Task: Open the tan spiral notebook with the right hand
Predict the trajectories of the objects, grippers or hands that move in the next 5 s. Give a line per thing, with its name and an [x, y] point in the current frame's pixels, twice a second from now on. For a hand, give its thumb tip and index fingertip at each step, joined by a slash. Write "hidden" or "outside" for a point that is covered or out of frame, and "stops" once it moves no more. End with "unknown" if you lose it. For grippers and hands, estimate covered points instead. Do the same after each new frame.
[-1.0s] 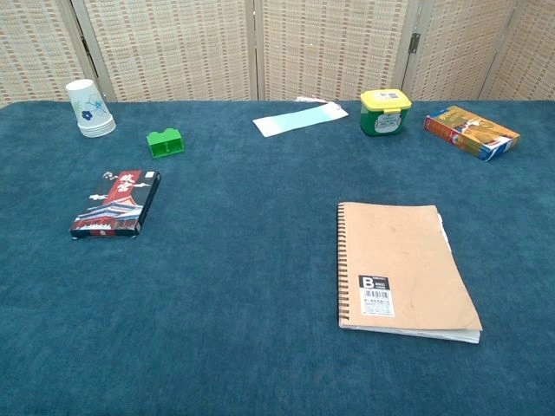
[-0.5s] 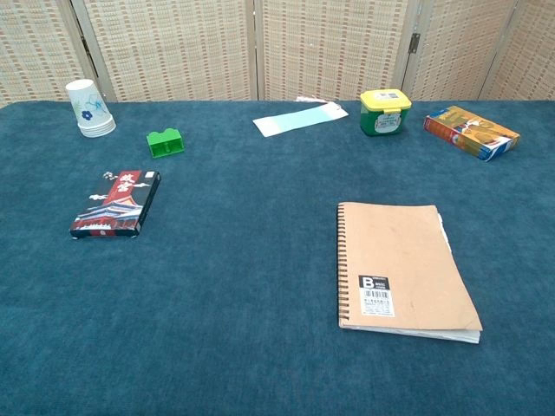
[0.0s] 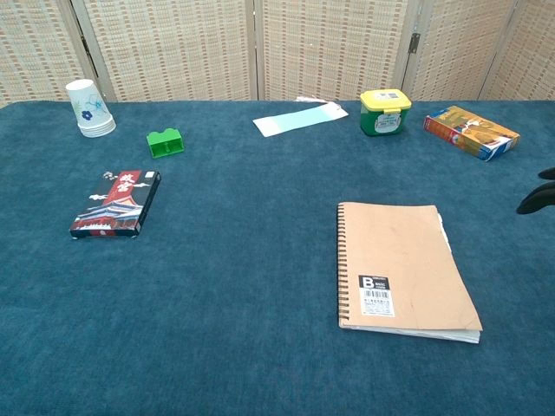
tan spiral notebook: [402, 270] [402, 270] [402, 269] [401, 269] [399, 262] [370, 253] [341, 245] [320, 249] [313, 254] stops
black and silver robot hand: [553, 293]/[517, 211] [487, 329]/[433, 257] [482, 328]/[429, 259] [471, 326]/[418, 257] [436, 300]/[384, 230] [369, 259]/[318, 165] [313, 216]/[267, 120] [277, 196]/[239, 110] [312, 170]/[280, 78] outside outside

